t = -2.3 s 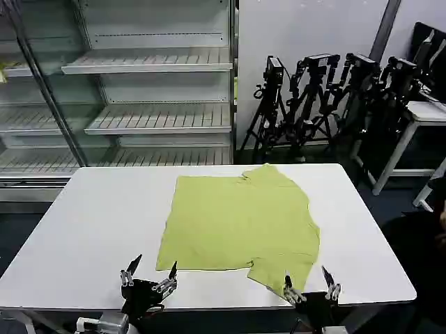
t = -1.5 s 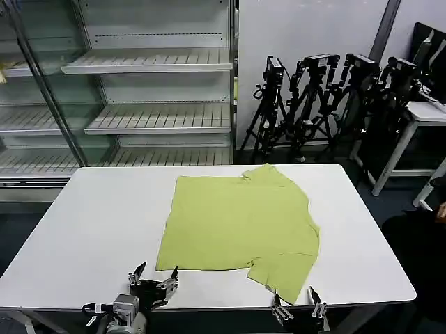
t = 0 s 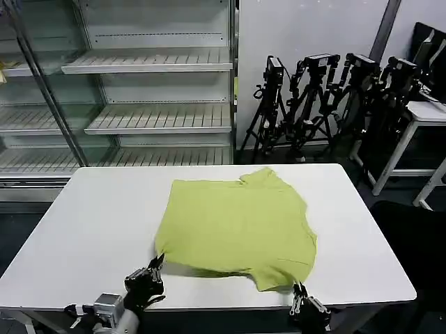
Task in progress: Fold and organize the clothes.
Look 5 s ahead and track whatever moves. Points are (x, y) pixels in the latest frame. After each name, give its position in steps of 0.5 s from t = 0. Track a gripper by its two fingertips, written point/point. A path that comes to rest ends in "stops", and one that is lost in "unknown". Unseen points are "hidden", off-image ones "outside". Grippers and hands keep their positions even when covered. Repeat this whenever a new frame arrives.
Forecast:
lime green T-shirt: (240, 229) (238, 218) (237, 214) (237, 211) (237, 210) (237, 210) (237, 210) (237, 210) (236, 210) (235, 214) (235, 233)
robot's left gripper: (162, 254)/(163, 254) (165, 243)/(165, 243) (168, 232)/(168, 232) (169, 220)/(169, 220) (170, 217)/(171, 217) (158, 217)/(182, 222) (156, 225)/(180, 229) (169, 232)/(170, 233) (169, 235)/(170, 235) (165, 238)/(166, 238) (159, 257)/(160, 257)
robot's right gripper: (301, 268)/(301, 268) (307, 238)/(307, 238) (300, 217)/(300, 217) (294, 208)/(294, 208) (288, 202)/(288, 202) (277, 208)/(300, 204) (287, 216)/(311, 213) (302, 228)/(302, 228) (303, 233)/(303, 233) (306, 235)/(306, 235) (312, 252)/(312, 252)

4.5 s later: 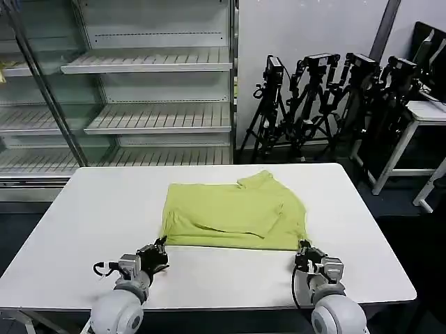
lime green T-shirt: (235, 214) (235, 233) (233, 243) (233, 247) (233, 247) (233, 247) (233, 247) (233, 247) (232, 248) stops
robot's left gripper: (165, 238)/(166, 238) (159, 257)/(160, 257) (136, 273)/(163, 278) (127, 256)/(157, 261) (135, 227)/(160, 229) (149, 209)/(172, 211) (165, 206)/(167, 206) (167, 211)/(168, 211) (165, 211)/(166, 211) (160, 206)/(161, 206) (159, 210)/(160, 210)
robot's right gripper: (306, 235)/(306, 235) (312, 252)/(312, 252) (301, 265)/(330, 263) (301, 240)/(330, 238) (283, 204)/(307, 203) (271, 189)/(293, 188) (265, 192)/(285, 191) (273, 195)/(273, 195) (270, 195)/(270, 195) (274, 184)/(274, 184) (282, 185)/(282, 185)

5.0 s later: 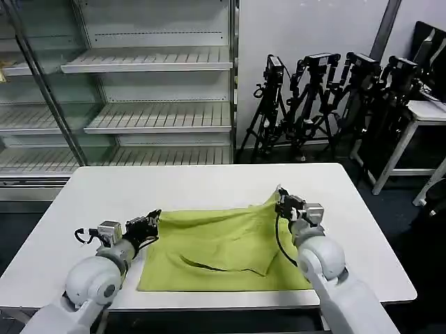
lime green T-shirt: (229, 249) (229, 258) (229, 262) (230, 262) (230, 262) (231, 262) (231, 262) (214, 260) (172, 251) (185, 250) (198, 249)
robot's left gripper: (159, 210)/(160, 210) (161, 225)/(163, 225) (157, 240)/(159, 240) (148, 244)/(172, 251) (148, 250)/(173, 253) (164, 255)/(165, 255) (167, 257)/(169, 257) (158, 257)/(159, 256) (108, 234)/(109, 234) (124, 216)/(125, 215) (173, 217)/(174, 217)
robot's right gripper: (282, 185)/(282, 185) (289, 208)/(289, 208) (295, 232)/(295, 232) (283, 242)/(308, 238) (291, 243)/(318, 241) (296, 248)/(324, 246) (300, 249)/(328, 247) (300, 249)/(328, 248) (302, 248)/(331, 247) (307, 250)/(337, 248) (313, 252)/(343, 251)

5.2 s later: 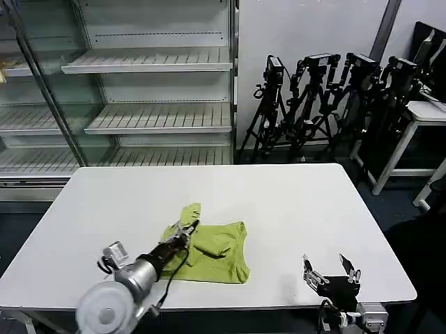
lime green T-shirt: (203, 249) (203, 251) (203, 252) (203, 253) (204, 253) (202, 253) (188, 249) (174, 246) (146, 237) (97, 220) (139, 237)
robot's left gripper: (191, 221)/(192, 221) (200, 229)/(220, 225) (194, 222)/(215, 219) (166, 233)/(188, 229) (168, 242)/(187, 237) (181, 241)/(181, 240) (180, 242)/(181, 242) (175, 239)/(176, 238) (119, 220)/(120, 219) (87, 193)/(89, 193) (158, 225)/(159, 225)
robot's right gripper: (311, 251)/(341, 250) (308, 252)/(338, 250) (303, 252)/(332, 250) (300, 250)/(329, 249) (304, 250)/(333, 248) (305, 250)/(334, 249) (307, 249)/(337, 248) (309, 247)/(339, 247) (305, 244)/(334, 244) (297, 243)/(326, 243) (298, 247)/(326, 247)

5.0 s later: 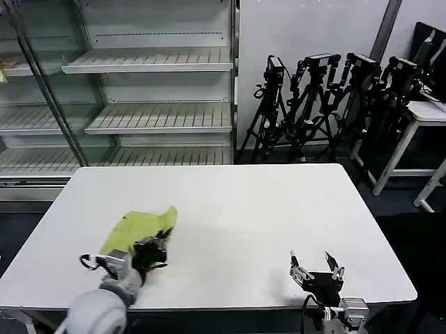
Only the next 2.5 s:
lime green T-shirt: (139, 237) (178, 239) (195, 239) stops
robot's left gripper: (158, 225)/(159, 225) (203, 234)/(205, 234) (219, 218)/(242, 224) (184, 207)/(210, 211) (126, 217)/(155, 219) (108, 226)/(139, 227)
robot's right gripper: (298, 247)/(326, 247) (299, 248)/(328, 249) (300, 243)/(329, 242) (292, 235)/(322, 232) (286, 230)/(316, 226) (285, 230)/(314, 226)

